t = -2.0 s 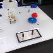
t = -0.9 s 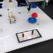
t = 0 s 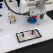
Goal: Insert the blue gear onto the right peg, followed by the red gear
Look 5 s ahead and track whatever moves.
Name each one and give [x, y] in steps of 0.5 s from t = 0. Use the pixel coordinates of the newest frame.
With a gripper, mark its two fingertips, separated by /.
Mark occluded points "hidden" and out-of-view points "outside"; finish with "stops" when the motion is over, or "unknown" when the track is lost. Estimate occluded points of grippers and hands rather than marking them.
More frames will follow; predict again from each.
blue gear: [32, 20] [33, 20] [34, 20] [34, 19] [37, 18] [38, 20] [37, 23] [36, 27] [35, 30] [35, 30] [34, 29]
gripper: [23, 23]/[36, 22] [22, 25]/[35, 24] [23, 25]/[34, 24] [24, 24]/[33, 23] [26, 21]/[36, 21] [26, 23]/[37, 22] [23, 26]/[36, 25] [22, 32]/[35, 31] [21, 35]/[34, 34] [20, 34]/[33, 33] [19, 34]/[32, 33]

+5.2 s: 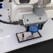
blue gear: [34, 29] [33, 30] [33, 29] [33, 29] [33, 30] [33, 30] [34, 30] [34, 30] stops
gripper: [19, 33]/[32, 32] [18, 34]/[31, 33] [18, 34]/[31, 33] [18, 34]/[31, 33] [18, 34]/[31, 33] [19, 34]/[32, 33] [19, 35]/[33, 34] [19, 36]/[32, 34] [20, 34]/[33, 33] [20, 35]/[33, 33] [19, 35]/[32, 34]

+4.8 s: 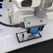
blue gear: [34, 30] [35, 30] [34, 30] [34, 31] [33, 34] stops
gripper: [20, 35]/[33, 34] [20, 34]/[33, 33] [19, 35]/[32, 33] [19, 36]/[32, 34] [18, 40]/[31, 39] [19, 40]/[32, 38] [19, 30]/[37, 28] [20, 21]/[36, 20] [22, 16]/[37, 16] [25, 15]/[38, 14] [26, 17]/[38, 16]

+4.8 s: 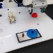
red gear: [35, 15] [35, 15] [35, 15] [36, 15] [38, 13] [39, 11] [40, 11] [40, 13] [40, 17] [40, 21] [37, 27]
gripper: [26, 16]/[38, 15] [25, 18]/[36, 17] [25, 18]/[36, 17] [28, 18]/[34, 18] [31, 15]/[36, 15] [31, 13]/[37, 13] [31, 12]/[38, 11] [30, 13]/[38, 12] [30, 16]/[38, 15] [27, 23]/[36, 22] [24, 29]/[33, 28]

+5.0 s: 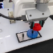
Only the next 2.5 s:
red gear: [37, 27] [36, 29] [35, 29] [34, 29] [34, 29] [34, 28]
gripper: [24, 29]/[33, 28] [22, 31]/[32, 31] [22, 32]/[31, 32] [21, 32]/[30, 31] stops

